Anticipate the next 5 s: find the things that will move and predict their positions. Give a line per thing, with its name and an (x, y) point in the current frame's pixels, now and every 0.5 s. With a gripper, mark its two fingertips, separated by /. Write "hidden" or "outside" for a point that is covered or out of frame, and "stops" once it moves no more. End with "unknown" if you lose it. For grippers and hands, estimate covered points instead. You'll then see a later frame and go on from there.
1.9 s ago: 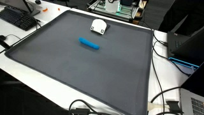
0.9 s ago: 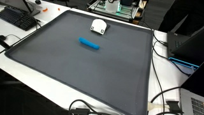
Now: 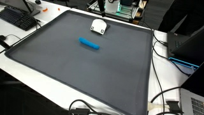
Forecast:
white dough scraper: (98, 27) (98, 27) (98, 27) (98, 27) (98, 27) (98, 26) (98, 25) (98, 24) (99, 21) (102, 18) (104, 22)
gripper: (103, 11)/(104, 17) (102, 15)/(102, 21) (101, 18)/(100, 25) (101, 21)/(99, 27) (101, 23)/(98, 28) (100, 26)/(99, 28) (100, 27)/(100, 27) (100, 25)/(100, 26) (102, 22)/(102, 22) (105, 18)/(105, 18) (107, 22)/(107, 22)

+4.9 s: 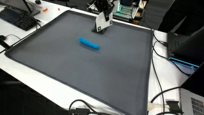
white dough scraper: (104, 22) (104, 24) (104, 25) (102, 27) (97, 33) (94, 39) (92, 43) (91, 45) (92, 45) (94, 44) (98, 43)
blue dough piece: (97, 47) (97, 47) (97, 47) (97, 47) (97, 47) (97, 47) (97, 47) (97, 47) (97, 47) (98, 46) (101, 46)
gripper: (106, 20)/(107, 20) (106, 23)/(107, 24) (106, 23)/(107, 23) (103, 24)/(104, 25) (99, 31)/(99, 31) (95, 37)/(96, 38) (93, 42)/(93, 42) (93, 43)/(93, 43) (93, 42)/(94, 43) (95, 41)/(95, 41) (100, 40)/(100, 40)

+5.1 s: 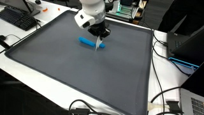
white dough scraper: (99, 42) (99, 39) (94, 35) (90, 35) (89, 38) (89, 40) (89, 41) (90, 42) (93, 42) (95, 41) (92, 38)
blue dough piece: (92, 44) (92, 44) (92, 44) (92, 44) (92, 44) (93, 45) (93, 45) (94, 45) (97, 45) (99, 44) (99, 44)
gripper: (100, 39)/(101, 39) (101, 36)/(101, 36) (95, 32)/(96, 32) (91, 32)/(92, 32) (90, 35)/(91, 35) (90, 37)/(91, 37) (90, 38)/(91, 38) (91, 39)/(92, 39) (95, 39)/(95, 39) (96, 39)/(97, 39) (94, 35)/(95, 35)

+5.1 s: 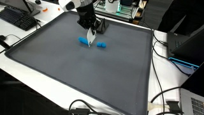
white dough scraper: (91, 37) (88, 37) (85, 38) (85, 39) (85, 40) (85, 41) (86, 41) (90, 40) (90, 39) (85, 36) (82, 35)
blue dough piece: (89, 43) (89, 43) (89, 43) (89, 43) (89, 43) (89, 43) (90, 43) (93, 43) stops
gripper: (92, 34)/(93, 34) (87, 33)/(87, 33) (86, 35)/(87, 35) (86, 37)/(87, 37) (86, 38)/(87, 38) (87, 38)/(88, 38) (88, 38)/(88, 38) (91, 37)/(92, 37) (91, 36)/(92, 36) (86, 33)/(86, 33) (83, 33)/(84, 33)

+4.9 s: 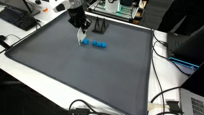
white dough scraper: (82, 35) (82, 37) (83, 38) (86, 37) (88, 37) (89, 36) (89, 31) (92, 23) (95, 20) (97, 21) (98, 22)
blue dough piece: (86, 42) (86, 42) (87, 42) (89, 41) (91, 41) stops
gripper: (83, 33)/(84, 33) (83, 35)/(84, 35) (84, 36)/(85, 36) (85, 36)/(86, 37) (90, 35)/(90, 35) (92, 34)/(93, 35) (90, 30)/(91, 30) (95, 21)/(95, 22) (99, 19)/(99, 19) (101, 22)/(101, 22) (101, 23)/(101, 23)

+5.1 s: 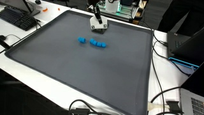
gripper: (101, 23)/(101, 23) (100, 24)/(100, 24) (99, 25)/(99, 25) (99, 25)/(99, 25) (99, 26)/(99, 26) (99, 26)/(99, 27) (100, 27)/(100, 27) (100, 27)/(100, 27) (100, 25)/(98, 28) (98, 20)/(95, 25) (96, 16)/(95, 21)

